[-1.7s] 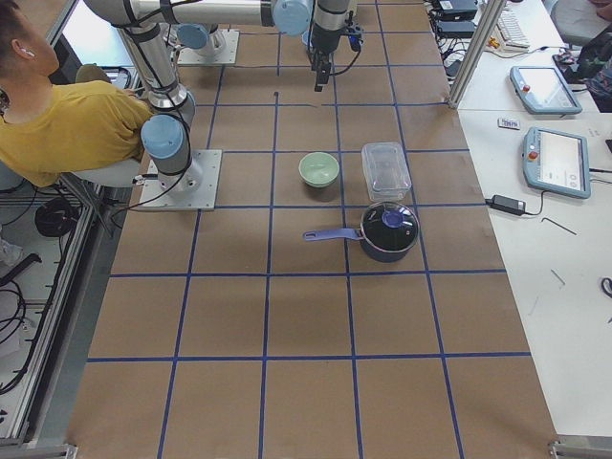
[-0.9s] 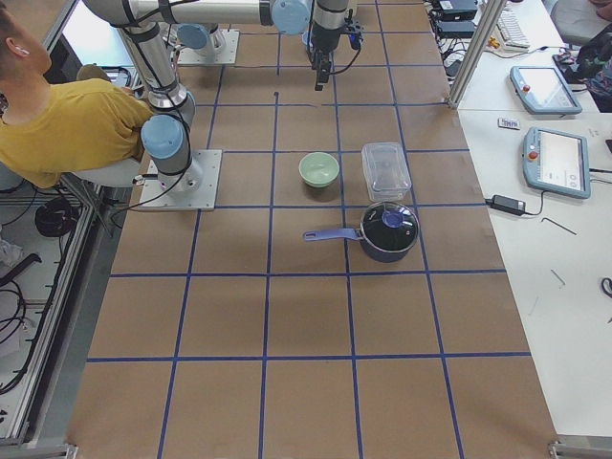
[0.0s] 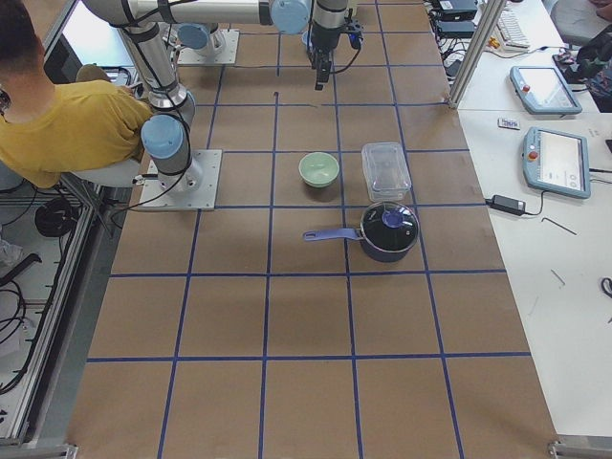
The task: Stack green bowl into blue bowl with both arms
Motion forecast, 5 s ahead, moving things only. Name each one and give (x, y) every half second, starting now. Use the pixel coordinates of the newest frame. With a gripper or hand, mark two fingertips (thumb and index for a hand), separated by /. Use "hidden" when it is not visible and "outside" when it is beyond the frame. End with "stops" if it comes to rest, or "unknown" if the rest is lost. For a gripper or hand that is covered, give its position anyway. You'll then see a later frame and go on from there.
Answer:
robot's left gripper: outside outside outside outside outside outside outside/(324, 12) (315, 24)/(315, 37) (314, 40)/(315, 51) (313, 49)/(313, 50) (319, 47)/(319, 48)
robot's right gripper: (315, 70)/(318, 89) (315, 71)/(318, 90) (315, 71)/(318, 90) (315, 71)/(318, 90) (315, 71)/(318, 90) (315, 71)/(318, 90) (314, 72)/(317, 91) (316, 78)/(318, 97) (325, 107)/(327, 126) (326, 130)/(333, 149) (324, 141)/(332, 159)

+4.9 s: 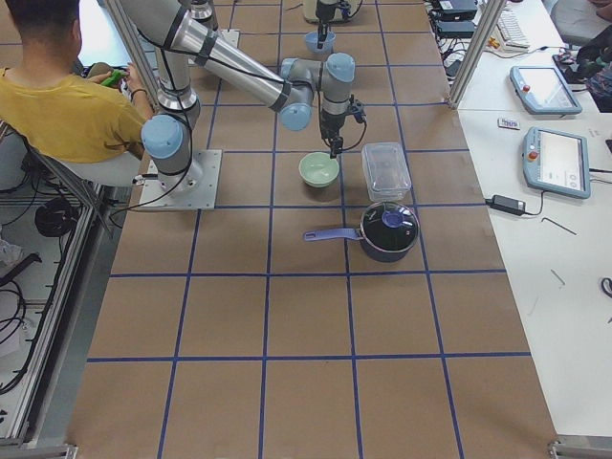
green bowl: (318, 169) (322, 173) (326, 177) (330, 179) (344, 165) (346, 146) (347, 127) (348, 109) (342, 95) (338, 85) (335, 85)
blue bowl: (319, 42) hidden hidden hidden (332, 95) (332, 95) (332, 95) stops
hand on the left: (107, 77)/(113, 73) (104, 81)/(112, 76) (101, 85)/(111, 80) (99, 89)/(110, 83) (99, 90)/(111, 83) (98, 88)/(105, 80) (96, 87)/(98, 77) (95, 85)/(92, 74) (101, 90)/(102, 80) (106, 94)/(110, 85) (108, 95)/(112, 86)
hand on the right: (125, 75)/(129, 65) (126, 78)/(131, 69) (127, 81)/(132, 73) (127, 84)/(133, 76) (119, 84)/(123, 75) (118, 87)/(122, 78) (118, 89)/(122, 82) (118, 92)/(122, 86) outside outside outside
robot's left gripper: (318, 47)/(318, 47) (315, 64)/(315, 65) (321, 85)/(322, 86) (330, 96)/(330, 96) (332, 98)/(332, 99) (339, 76)/(342, 85) (333, 24)/(331, 36) outside/(321, 2) outside stops
robot's right gripper: (325, 140)/(333, 158) (321, 148)/(329, 165) (323, 164)/(325, 171) (324, 166)/(325, 167) (339, 150)/(339, 151) (347, 134)/(347, 135) (351, 115)/(351, 116) (347, 96)/(347, 97) (346, 81)/(346, 81) (340, 75)/(340, 76) (334, 75)/(334, 76)

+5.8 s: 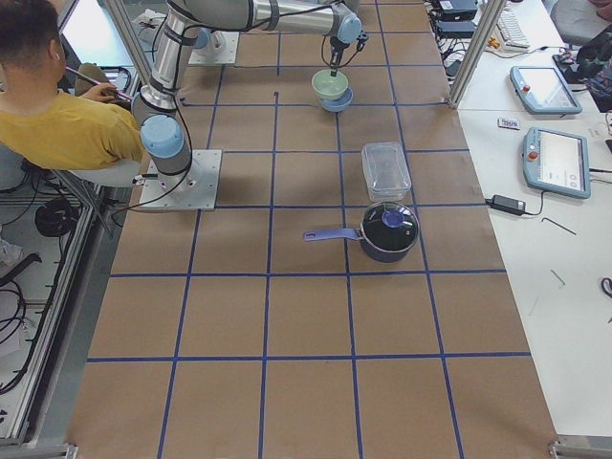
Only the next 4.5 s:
hand on the left: (112, 98)/(115, 88) (111, 99)/(114, 88) (109, 99)/(113, 88) (107, 97)/(112, 88) (106, 97)/(112, 88) (107, 97)/(112, 88) (107, 97)/(113, 88) (99, 90)/(102, 82) (85, 80)/(85, 72) (71, 70)/(67, 62)
hand on the right: outside outside (125, 100)/(130, 92) (125, 102)/(131, 94) (125, 102)/(131, 94) (125, 102)/(132, 94) (125, 101)/(133, 93) (112, 95)/(119, 86) (91, 84)/(95, 74) (70, 73)/(71, 63)
robot's right gripper: (334, 76)/(333, 76) (340, 70)/(337, 78) (346, 60)/(342, 73) (348, 54)/(347, 70) (331, 55)/(335, 73) (311, 62)/(315, 81) stops

